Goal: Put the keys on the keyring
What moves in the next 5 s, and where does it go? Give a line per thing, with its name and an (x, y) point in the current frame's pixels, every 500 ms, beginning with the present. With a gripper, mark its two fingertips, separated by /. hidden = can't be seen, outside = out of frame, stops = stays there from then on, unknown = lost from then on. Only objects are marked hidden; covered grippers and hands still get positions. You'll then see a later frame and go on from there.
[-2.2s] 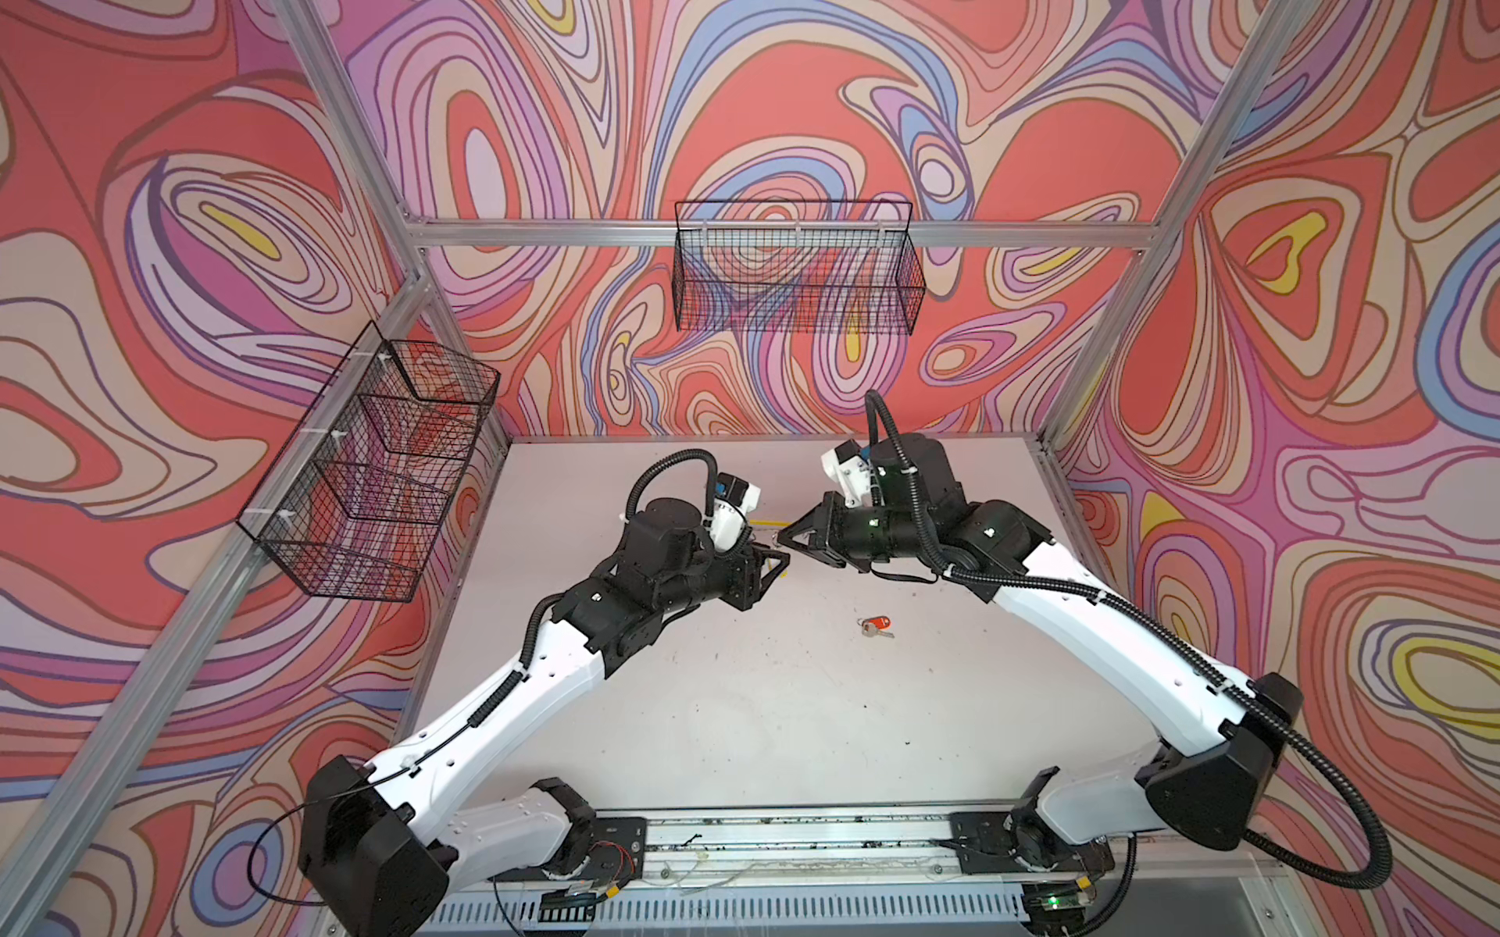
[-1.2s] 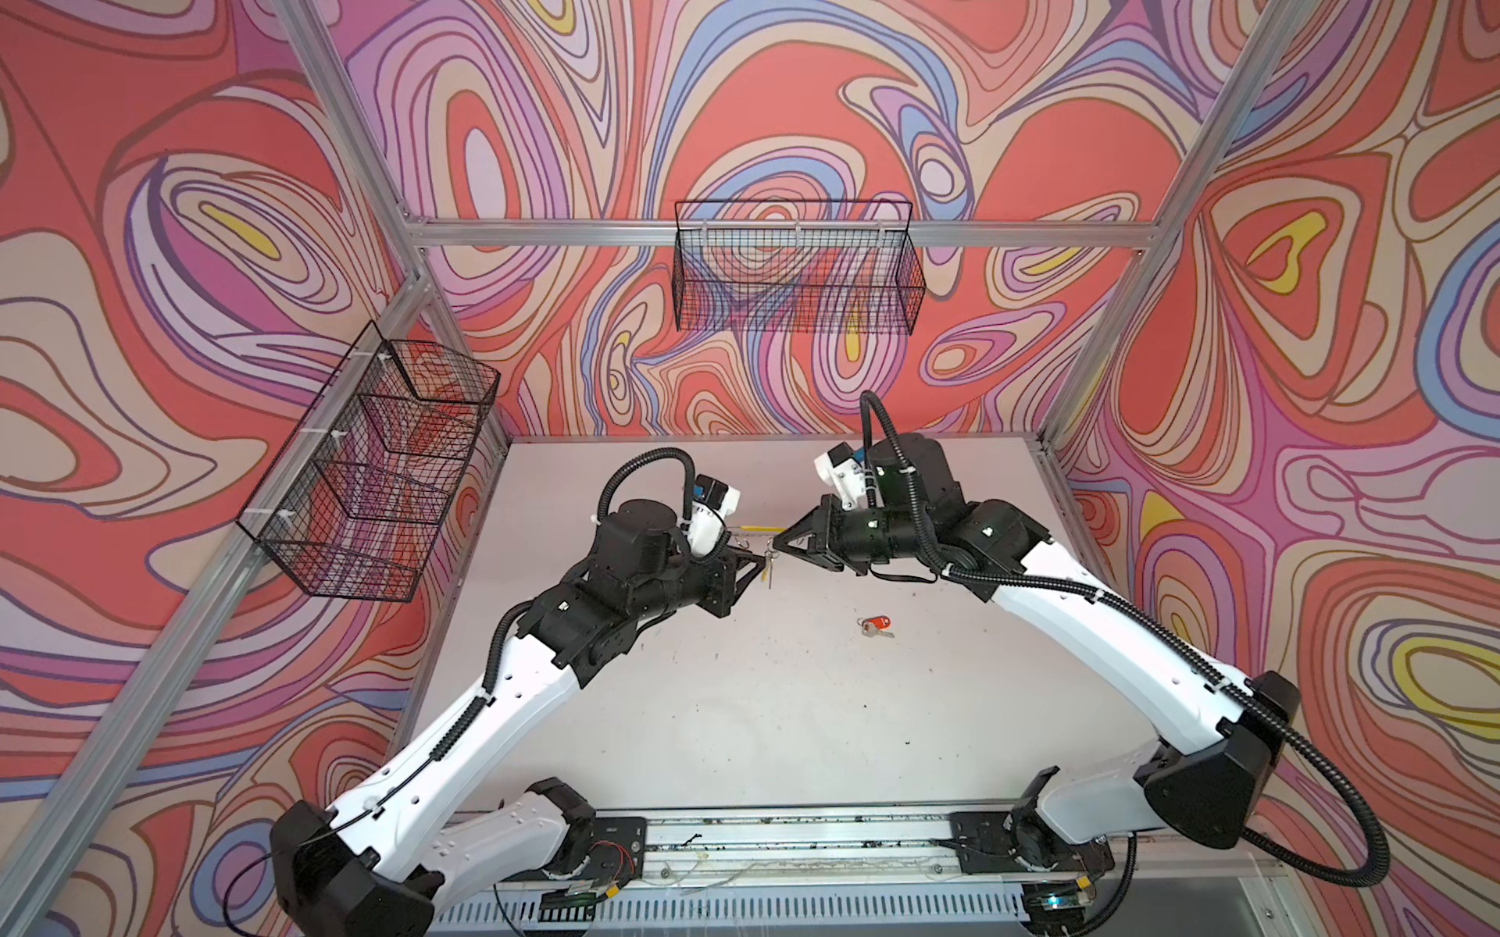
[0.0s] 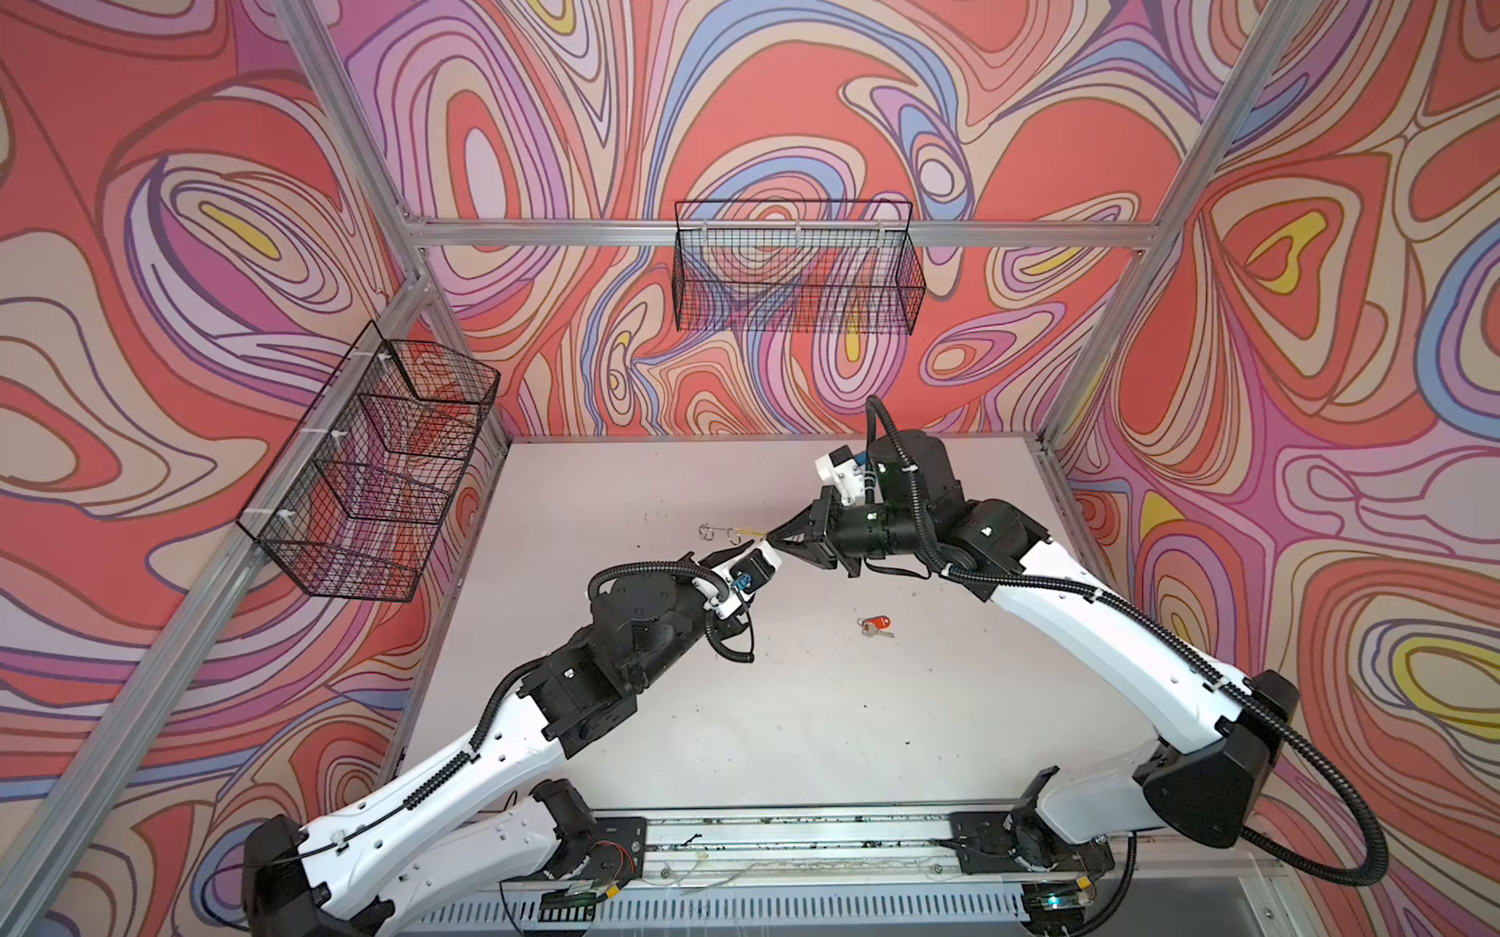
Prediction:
large metal keyring with yellow grip: (738, 541) (738, 541) (752, 547) (766, 553) (776, 572) (785, 599) (790, 616) (788, 625) (793, 620) (797, 606) (797, 604)
key with yellow tag: hidden hidden hidden hidden hidden hidden (760, 628) (764, 628) (773, 617) (782, 608) (789, 602)
robot's left gripper: (753, 543)/(765, 558) (759, 537)/(769, 549) (762, 537)/(763, 537) (764, 540)/(765, 541) (774, 577)/(774, 578) (773, 601)/(774, 601) (777, 601)/(778, 602) (782, 608)/(783, 608) (788, 586)/(791, 589) (783, 564)/(798, 574) (784, 561)/(800, 568)
robot's right gripper: (768, 538)/(768, 538) (766, 539)/(766, 539) (764, 534)/(764, 534) (766, 534)/(774, 544) (798, 503)/(810, 498) (791, 592)/(805, 577) (789, 609)/(800, 594) (795, 603)/(796, 602) (803, 585)/(803, 585) (803, 577)/(803, 577) (802, 573)/(802, 573)

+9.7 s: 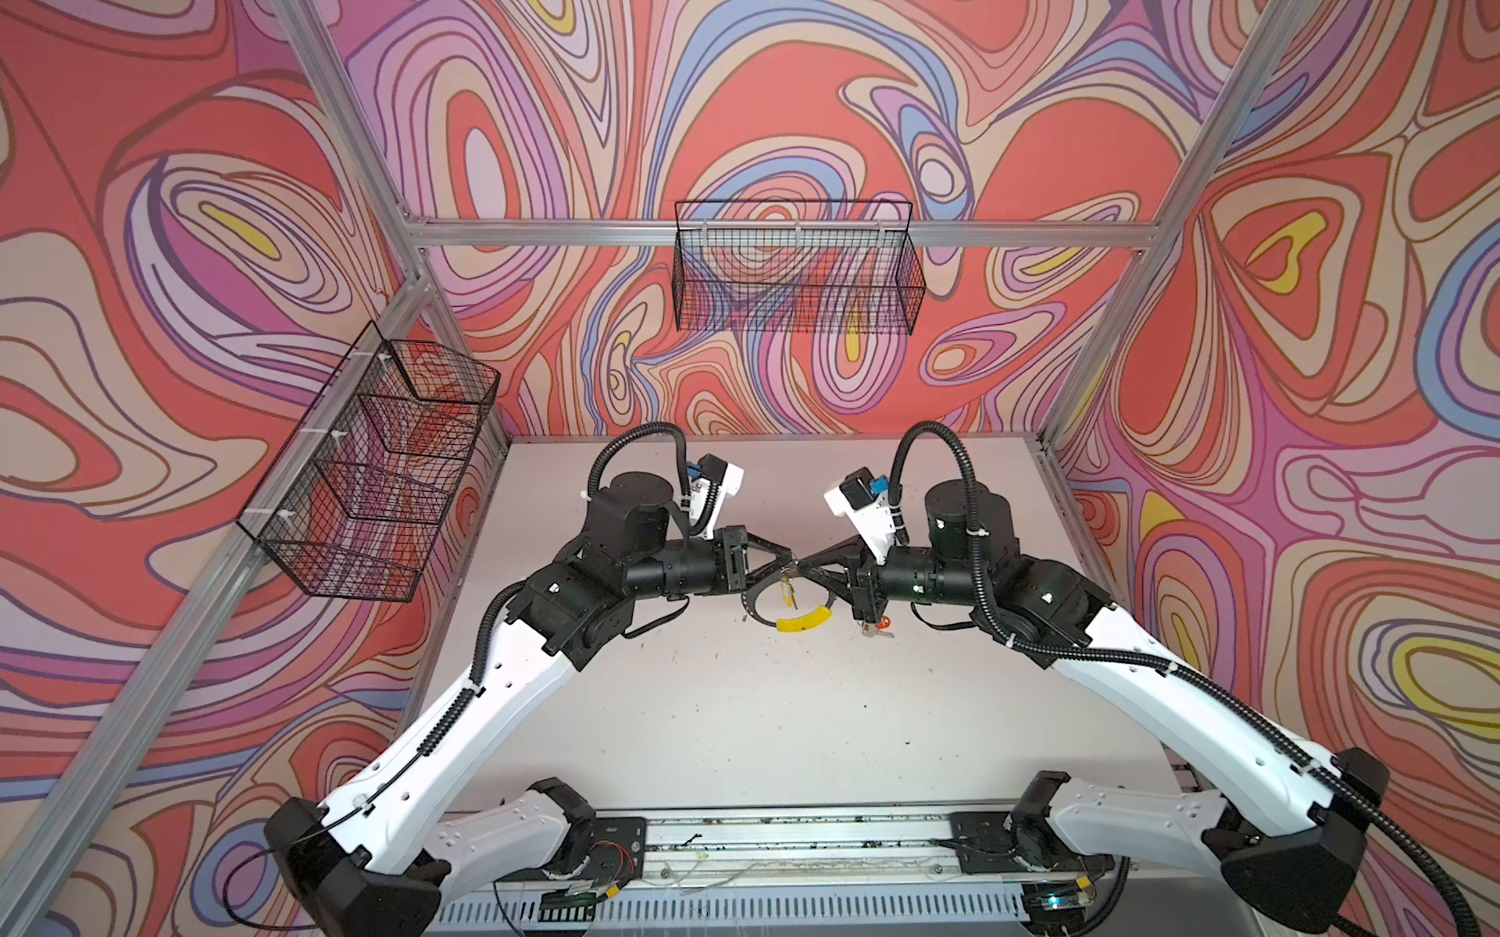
large metal keyring with yellow grip: (790, 597) (783, 553) (795, 559) (792, 554) (793, 550) (798, 542) (805, 546) (801, 550) stops
key with yellow tag: (792, 593) (778, 569) (787, 568) (791, 562) (796, 555) (798, 550) (797, 548) (789, 550) (778, 555) (784, 564) (787, 572)
robot's left gripper: (789, 557)/(789, 557) (785, 536)/(785, 536) (789, 516)/(789, 516) (797, 516)/(797, 516) (794, 510)/(794, 510) (797, 514)/(797, 514) (802, 510)/(802, 510) (800, 513)/(800, 513) (791, 514)/(791, 514) (796, 519)/(796, 519) (799, 523)/(799, 523)
robot's right gripper: (799, 568)/(799, 568) (796, 561)/(813, 536) (786, 545)/(806, 515) (774, 541)/(797, 510) (787, 526)/(805, 507) (789, 529)/(810, 506) (795, 525)/(813, 506) (813, 530)/(834, 508) (838, 536)/(864, 505) (787, 536)/(814, 496) (775, 552)/(799, 517)

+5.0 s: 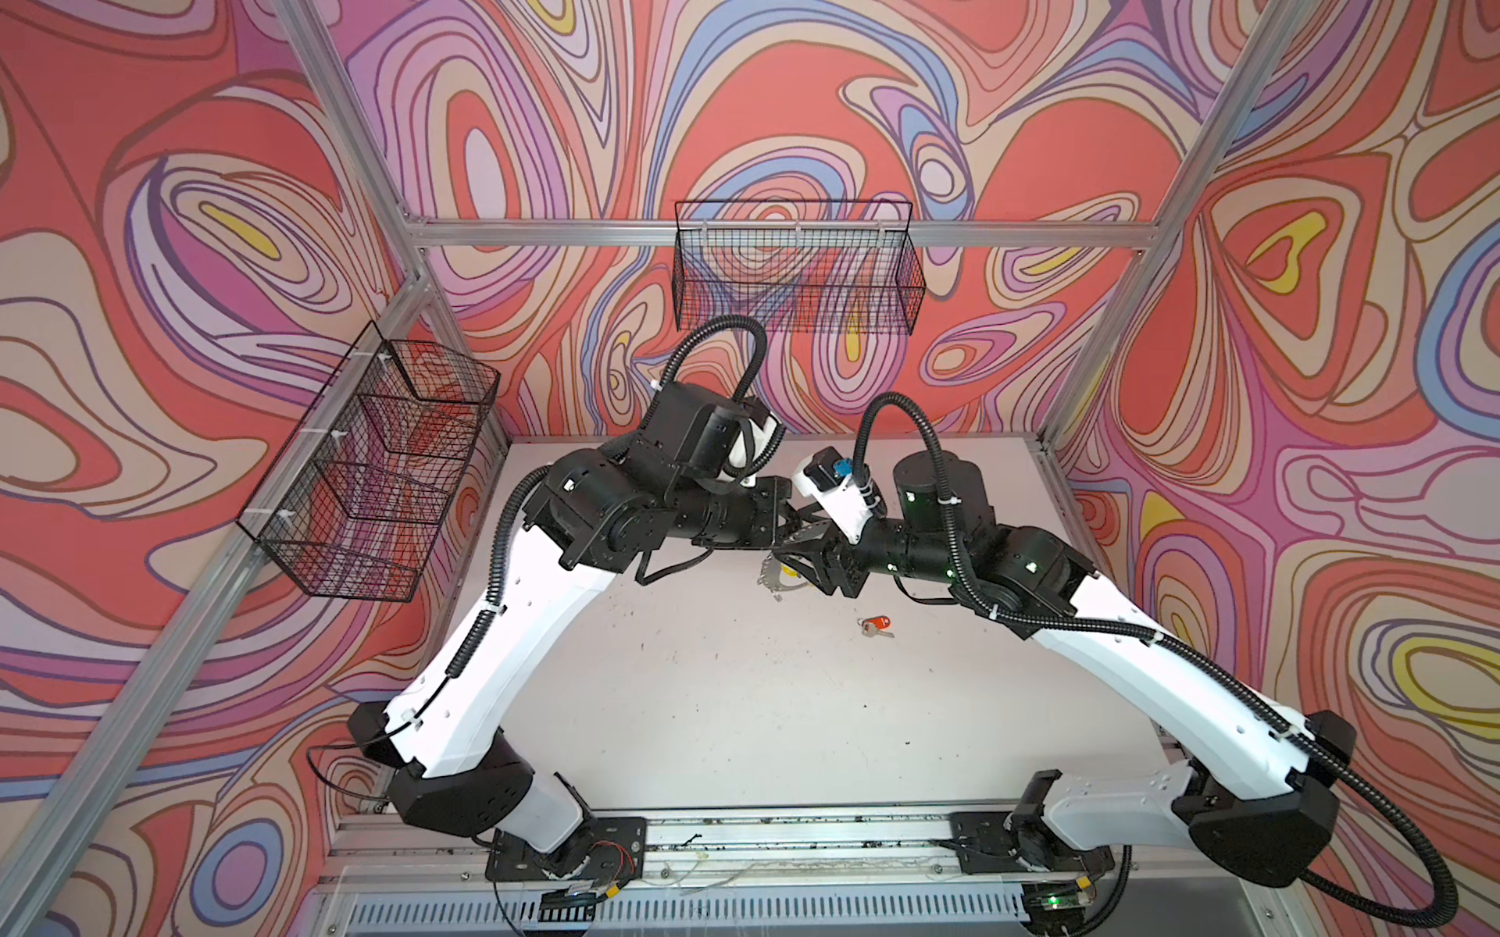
key with yellow tag: (787, 572) hidden hidden hidden (797, 504) hidden hidden hidden hidden (771, 563) (771, 581)
robot's left gripper: (799, 523)/(799, 523) (799, 518)/(799, 518) (799, 515)/(799, 515) (773, 528)/(793, 526) (768, 519)/(790, 517) (784, 508)/(799, 507) (791, 502)/(795, 502) (793, 499)/(799, 498) (785, 485)/(785, 485) (785, 534)/(785, 534) (786, 550)/(786, 550)
robot's right gripper: (775, 552)/(799, 517) (795, 535)/(804, 523) (800, 533)/(800, 533) (791, 539)/(791, 539) (793, 523)/(793, 523) (791, 520)/(791, 520) (787, 521)/(787, 521) (786, 521)/(786, 521) (782, 520)/(791, 513) (813, 533)/(842, 505) (792, 575)/(822, 547)

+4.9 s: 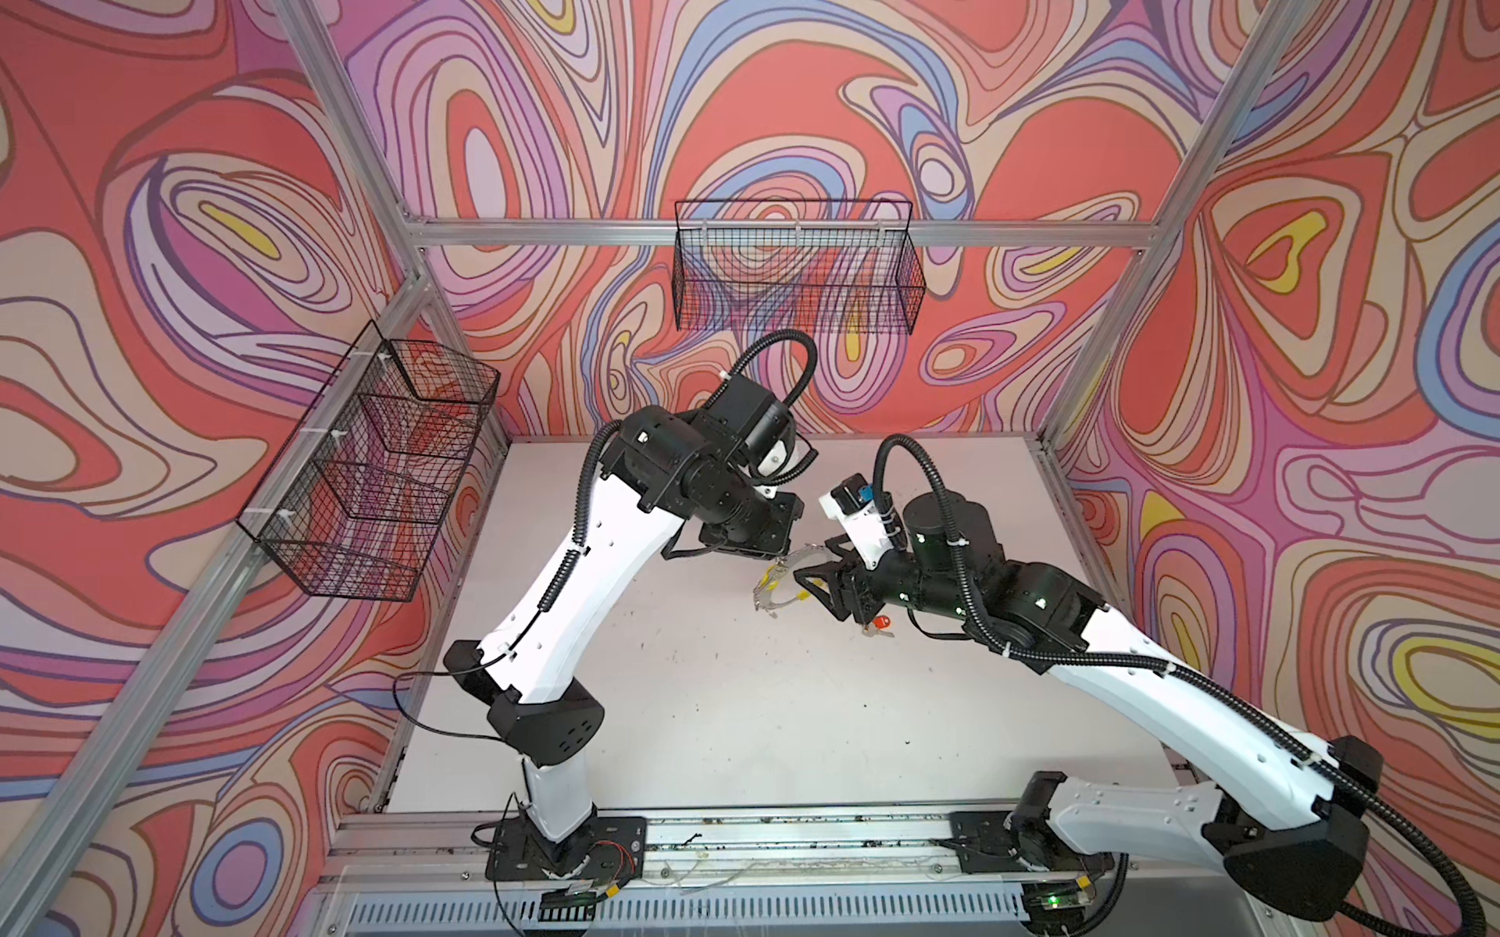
large metal keyring with yellow grip: (792, 576) (781, 570) (778, 566) (777, 562) (776, 558) (780, 553) (790, 543) (795, 555) (796, 563) stops
robot's left gripper: (787, 550)/(787, 550) (773, 540)/(773, 540) (772, 519)/(772, 519) (777, 518)/(777, 518) (782, 522)/(782, 522) (788, 523)/(788, 523) (791, 523)/(791, 523) (796, 538)/(796, 538) stops
robot's right gripper: (796, 575)/(826, 547) (815, 561)/(830, 546) (795, 580)/(811, 559) (774, 541)/(804, 512) (762, 541)/(791, 511) (775, 542)/(795, 525) (787, 538)/(798, 530) (796, 549)/(808, 538) (806, 561)/(818, 547) (802, 567)/(818, 546) (798, 567)/(798, 566)

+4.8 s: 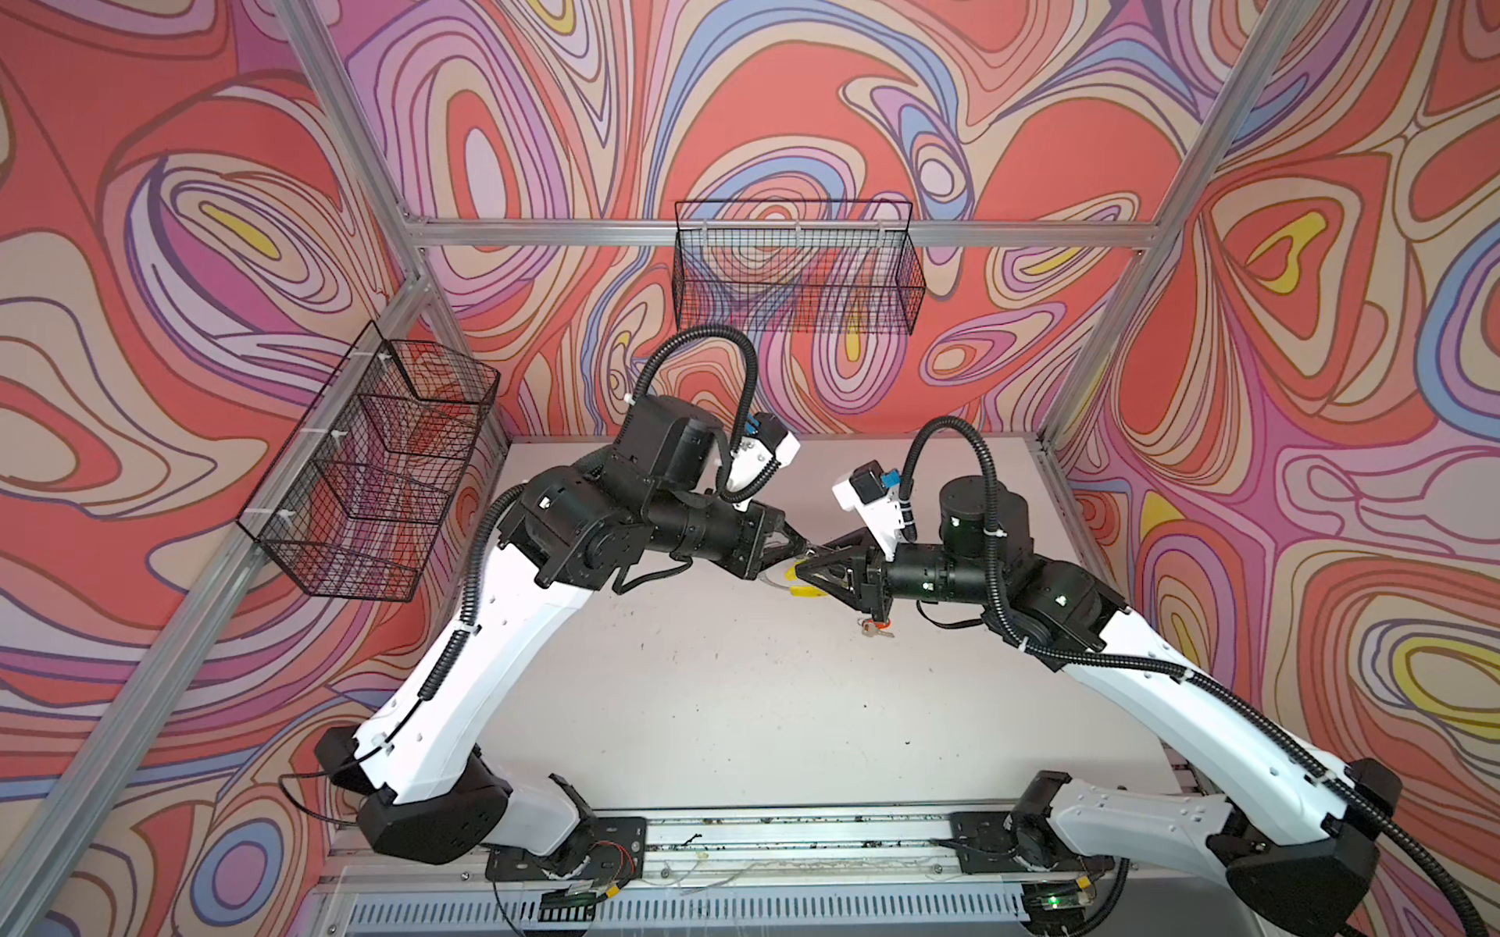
large metal keyring with yellow grip: (797, 569) (795, 569) (793, 569) (787, 577) (784, 587) (782, 586) (764, 552) (736, 485) (739, 486) (743, 488) (753, 488)
key with yellow tag: hidden hidden (783, 576) (782, 586) (780, 597) (775, 606) (763, 614) (771, 549) (783, 554) stops
robot's left gripper: (804, 547)/(804, 547) (743, 523)/(764, 523) (716, 516)/(729, 502) (726, 544)/(735, 531) (754, 578)/(762, 569) (759, 574)/(759, 574) (728, 523)/(728, 523) (705, 474)/(705, 474) (711, 491)/(711, 491) (712, 487)/(712, 487) (723, 491)/(723, 491)
robot's right gripper: (797, 569)/(803, 560) (813, 540)/(813, 540) (778, 567)/(778, 567) (783, 600)/(783, 599) (782, 605)/(782, 605) (781, 614)/(781, 614) (778, 620)/(797, 573) (783, 508)/(825, 478) (782, 516)/(799, 515) (779, 515)/(785, 517) (767, 500)/(767, 501)

